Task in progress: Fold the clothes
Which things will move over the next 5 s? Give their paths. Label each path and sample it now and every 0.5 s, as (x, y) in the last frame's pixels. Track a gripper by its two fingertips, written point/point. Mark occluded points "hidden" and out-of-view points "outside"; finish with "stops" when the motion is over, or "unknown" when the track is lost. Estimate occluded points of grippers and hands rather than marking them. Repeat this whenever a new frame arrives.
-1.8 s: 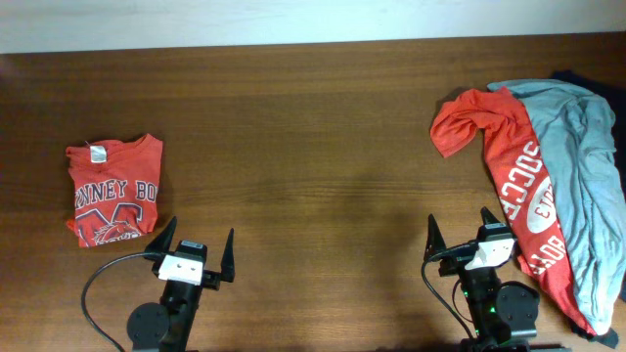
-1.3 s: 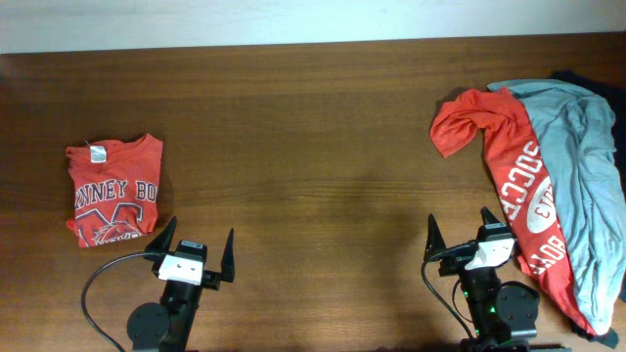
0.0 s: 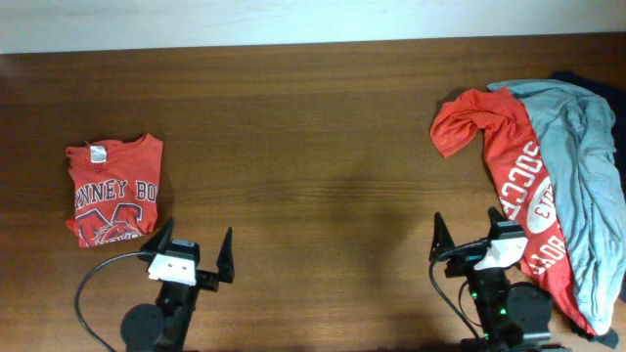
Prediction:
light blue t-shirt: (579, 186) (579, 186) (579, 186) (579, 186) (574, 184) (548, 176) (471, 164) (392, 165) (377, 166) stops
red soccer t-shirt: (528, 191) (528, 191) (528, 191) (528, 191) (529, 191) (533, 191) (548, 188) stops
robot's left gripper: (174, 219)/(228, 229) (170, 203)/(224, 209) (169, 191)/(223, 196) (170, 191)/(223, 196) (170, 191)/(223, 196) (170, 191)/(223, 195) (170, 191)/(223, 196) (169, 190)/(223, 195) (231, 197)/(276, 211) (320, 238)/(356, 236) (361, 248)/(382, 248)
robot's right gripper: (439, 213)/(490, 209) (446, 177)/(501, 177) (562, 115)/(617, 138) (574, 140)/(611, 158) (591, 154)/(591, 155) (495, 87)/(495, 87) (290, 134)/(290, 134) (279, 123)/(322, 107) (443, 133)/(495, 141) (465, 147)/(517, 160) (465, 148)/(517, 161)

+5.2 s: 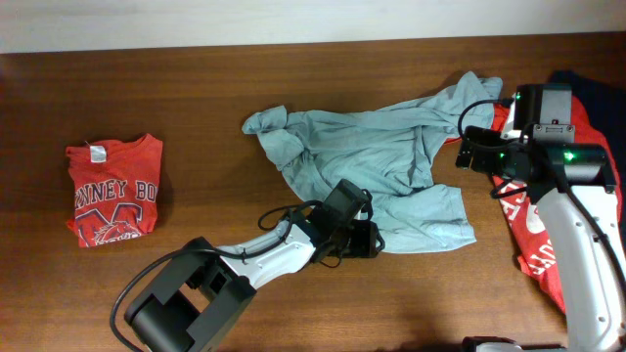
light blue t-shirt: (377, 166) (377, 167) (360, 165) (344, 159) (337, 156) (337, 156) (322, 160) (258, 174) (258, 174) (258, 174) (264, 171)
robot's left gripper: (364, 244)/(380, 244) (364, 240)/(375, 239) (288, 217)/(288, 217) (216, 211)/(227, 204) (222, 200)/(238, 191) (233, 191)/(245, 184) (231, 209)/(231, 209) (156, 201)/(156, 201) (162, 200)/(162, 200) stops
robot's right gripper: (465, 148)/(517, 161) (465, 149)/(517, 161) (465, 149)/(517, 162) (464, 150)/(517, 162) (464, 151)/(517, 163) (464, 151)/(517, 163) (464, 151)/(517, 164) (425, 168)/(470, 174) (355, 196)/(393, 190) (370, 197)/(370, 197) (397, 75)/(413, 76)

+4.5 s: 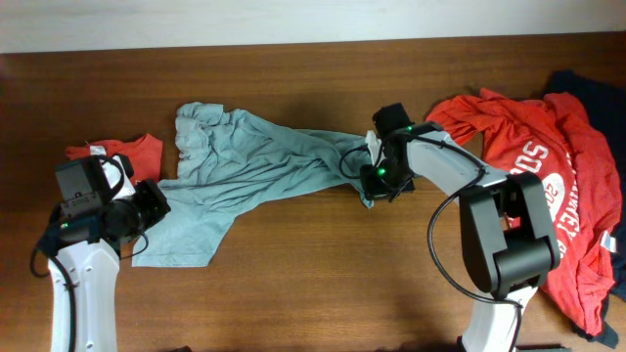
light blue t-shirt: (258, 174) (264, 171) (271, 168) (277, 165) (277, 165) (277, 160) (289, 147) (321, 184) (288, 171) (272, 48) (305, 122)
robot's left gripper: (162, 200)/(162, 200) (163, 202)/(163, 202) (163, 202)/(163, 202) (163, 202)/(163, 202) (163, 202)/(163, 202) (163, 201)/(163, 201) (122, 146)/(122, 146) (47, 143)/(47, 143) (81, 57)/(81, 57) (60, 6)/(60, 6) (182, 177)/(182, 177)
robot's right gripper: (370, 197)/(370, 197) (397, 75)/(413, 76) (411, 112)/(433, 112) (393, 132)/(413, 131) (391, 132)/(407, 131) (401, 138)/(401, 138) (506, 75)/(506, 75) outside (481, 53)/(481, 53) (553, 10)/(554, 10) (498, 160)/(498, 160)

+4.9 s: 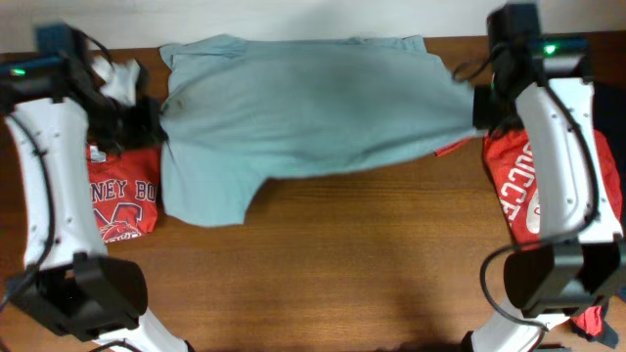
light blue t-shirt: (303, 115) (313, 150) (310, 150) (308, 150) stops
folded red t-shirt: (114, 191) (114, 191) (114, 191) (114, 191) (114, 191) (114, 191) (114, 191) (114, 191) (114, 191) (105, 191) (95, 191)
robot's left gripper: (171, 143)/(171, 143) (175, 225)/(175, 225) (173, 248)/(173, 248) (162, 205)/(162, 205) (164, 186)/(164, 186) (151, 171)/(164, 165) (156, 197)/(174, 189) (163, 230)/(186, 220) (155, 191)/(166, 187) (142, 193)/(143, 192) (119, 204)/(119, 204)
robot's right gripper: (502, 131)/(502, 131) (496, 199)/(496, 199) (497, 217)/(498, 217) (492, 193)/(492, 193) (475, 165)/(476, 165) (466, 147)/(480, 150) (454, 170)/(468, 173) (445, 189)/(458, 192) (445, 193)/(458, 195) stops

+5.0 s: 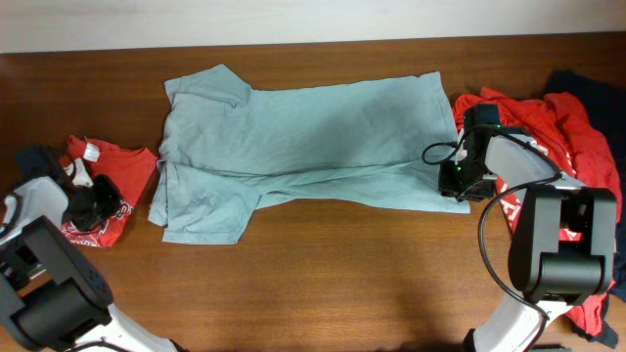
robot's left gripper: (119, 204)/(119, 204) (140, 168)/(140, 168) (125, 172)/(125, 172) (136, 171)/(142, 169) (165, 194)/(178, 190) (163, 194)/(177, 191) (173, 211)/(184, 208) (174, 195)/(174, 195) (168, 160)/(168, 160) (167, 194)/(167, 194) (163, 197)/(167, 196)

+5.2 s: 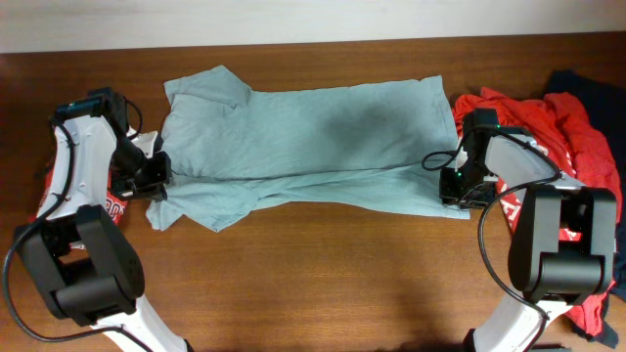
robot's left gripper: (165, 196)/(165, 196) (156, 129)/(156, 129) (171, 131)/(171, 131) (169, 148)/(169, 148) (158, 160)/(158, 160) (158, 159)/(158, 159) (158, 159)/(158, 159) (158, 159)/(158, 159) (158, 159)/(158, 159) (151, 182)/(151, 182) (145, 161)/(145, 161)
robot's right gripper: (446, 205)/(460, 207) (446, 205)/(460, 207) (446, 205)/(460, 207) (446, 204)/(460, 206) (448, 154)/(467, 157) (444, 156)/(462, 159) (443, 158)/(460, 161) (444, 163)/(456, 164) (457, 165)/(457, 165) (500, 168)/(501, 168) (497, 164)/(503, 165)

